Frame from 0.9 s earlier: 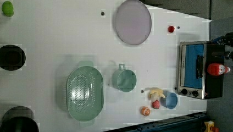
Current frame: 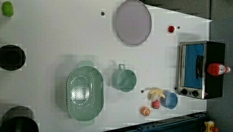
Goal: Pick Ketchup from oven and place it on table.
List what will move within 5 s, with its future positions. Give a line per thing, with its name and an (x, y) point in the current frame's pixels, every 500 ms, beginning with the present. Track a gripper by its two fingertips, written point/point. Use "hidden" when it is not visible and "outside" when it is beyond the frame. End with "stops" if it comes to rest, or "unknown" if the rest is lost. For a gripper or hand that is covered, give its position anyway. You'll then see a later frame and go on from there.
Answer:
red ketchup bottle: (218, 69) (218, 69) (218, 69) (217, 72) (218, 75) (224, 76) hidden hidden (189, 60) (169, 73) (162, 68)
robot gripper: outside outside (228, 63)/(228, 78) (217, 64)/(219, 77) (211, 65)/(213, 77) (216, 67)/(218, 78) outside outside (175, 55)/(186, 66) (158, 69)/(168, 79) (150, 63)/(159, 74)

